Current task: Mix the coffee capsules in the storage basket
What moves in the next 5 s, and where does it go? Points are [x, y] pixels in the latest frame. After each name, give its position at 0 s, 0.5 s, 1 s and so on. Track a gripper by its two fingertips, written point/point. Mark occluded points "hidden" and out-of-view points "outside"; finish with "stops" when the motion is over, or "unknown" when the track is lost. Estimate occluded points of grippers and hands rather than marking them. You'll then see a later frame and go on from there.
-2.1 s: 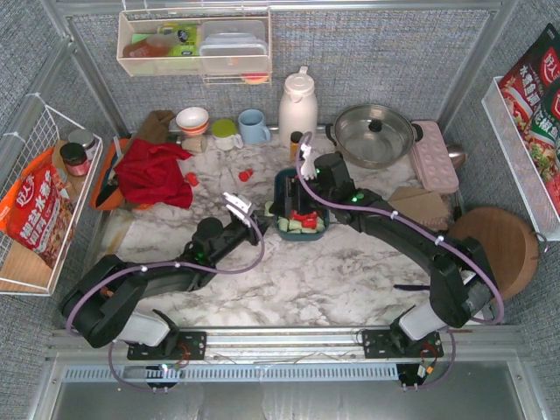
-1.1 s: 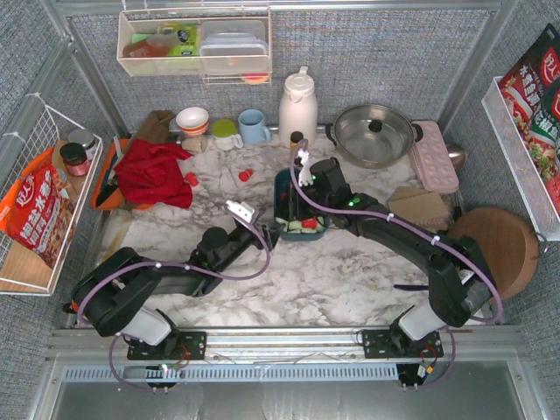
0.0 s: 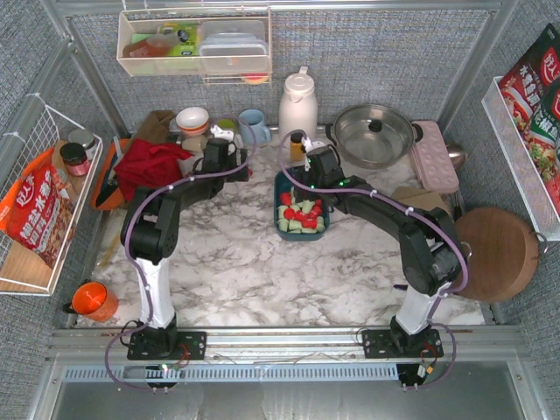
red coffee capsule: [246, 175] hidden hidden [260, 196] [277, 207] [296, 216] hidden [300, 220] [301, 220] [299, 218] [299, 213]
robot's left gripper: [223, 170]/[247, 170] [235, 170]/[255, 175] [241, 175]/[250, 178] [243, 188]/[253, 191] [271, 208]/[281, 213] [292, 214]/[302, 222] [303, 210]/[312, 219] [306, 212]/[315, 221] [305, 212]/[313, 221] [300, 210]/[310, 219] [289, 200]/[313, 220]
robot's right gripper: [294, 192]/[313, 188] [292, 193]/[310, 189] [292, 194]/[310, 189] [294, 191]/[312, 186] [308, 202]/[327, 197] [308, 216]/[325, 209] [300, 215]/[315, 208] [298, 212]/[309, 207] [299, 212]/[311, 208] [300, 210]/[304, 209] [298, 204]/[303, 203]

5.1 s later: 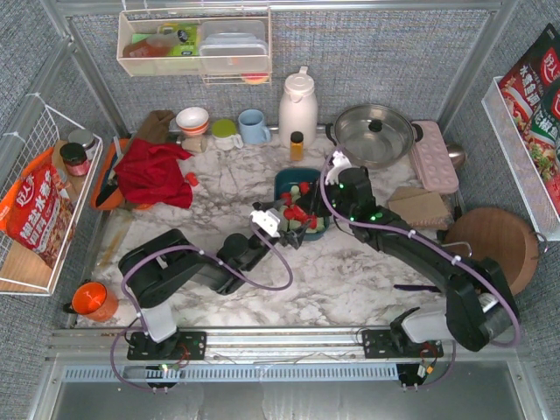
red coffee capsule: [299, 213] [304, 198] [317, 199] [318, 199] [318, 199] [318, 199] [318, 199] hidden hidden hidden [318, 199]
red coffee capsule: [191, 178] [191, 178] [191, 178] hidden [193, 180] hidden [270, 199] [284, 202] hidden [295, 207] hidden
robot's left gripper: [286, 200]/[311, 219] [247, 192]/[276, 201] [197, 192]/[224, 184] [186, 185]/[203, 177] [188, 181]/[200, 176] [190, 184]/[197, 182] [244, 188]/[252, 190] [284, 202]/[291, 209] [292, 200]/[298, 207] [278, 194]/[299, 215] [247, 190]/[275, 200]
robot's right gripper: [298, 201]/[303, 200] [289, 178]/[299, 177] [292, 182]/[309, 178] [297, 183]/[313, 179] [297, 184]/[312, 179] [297, 185]/[312, 180] [293, 187]/[309, 183] [286, 197]/[303, 193] [288, 202]/[296, 200] [292, 199]/[300, 198] [298, 181]/[316, 179]

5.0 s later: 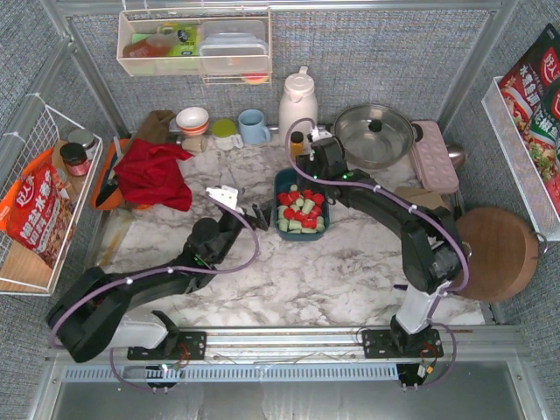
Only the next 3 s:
robot's left gripper: [245, 190]/[274, 199] [204, 207]/[235, 203] [176, 224]/[206, 215] [168, 226]/[200, 220] [154, 221]/[183, 216] [129, 239]/[157, 226] [135, 215]/[162, 204]
robot's right gripper: [298, 181]/[316, 178] [333, 190]/[363, 186] [375, 213]/[404, 215] [369, 212]/[397, 213] stops

